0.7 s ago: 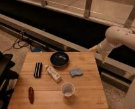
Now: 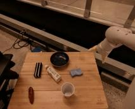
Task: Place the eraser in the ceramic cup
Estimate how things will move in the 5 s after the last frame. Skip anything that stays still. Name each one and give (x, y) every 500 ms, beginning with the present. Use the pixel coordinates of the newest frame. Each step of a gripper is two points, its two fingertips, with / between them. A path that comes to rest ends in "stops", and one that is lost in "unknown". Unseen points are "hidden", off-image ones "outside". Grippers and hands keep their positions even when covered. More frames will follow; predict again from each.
robot's right gripper: (90, 53)/(103, 62) (90, 53)/(103, 62) (90, 53)/(103, 62) (89, 53)/(102, 62) (87, 52)/(101, 61) (86, 51)/(99, 60) (83, 51)/(98, 59) (81, 51)/(95, 59) (77, 51)/(92, 59) (77, 50)/(91, 57) (64, 49)/(78, 56)

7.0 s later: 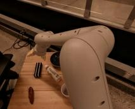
robot's right gripper: (30, 57)/(45, 60) (25, 61)/(40, 64) (24, 62)/(39, 65) (26, 63)/(40, 65) (30, 66)/(43, 70) (32, 66)/(45, 69) (35, 65)/(47, 67) (30, 64)/(42, 66) (30, 64)/(41, 65) (30, 64)/(40, 65) (28, 63)/(39, 64)

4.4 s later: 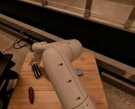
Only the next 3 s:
black and white striped eraser: (36, 70) (36, 71) (35, 71) (34, 72) (33, 73) (32, 73) (31, 74)
robot's right gripper: (30, 65)/(39, 65) (28, 63)/(39, 64) (27, 65)/(41, 64) (27, 67)/(40, 66) (24, 72)/(37, 69) (28, 70)/(34, 69) (29, 69)/(31, 69)

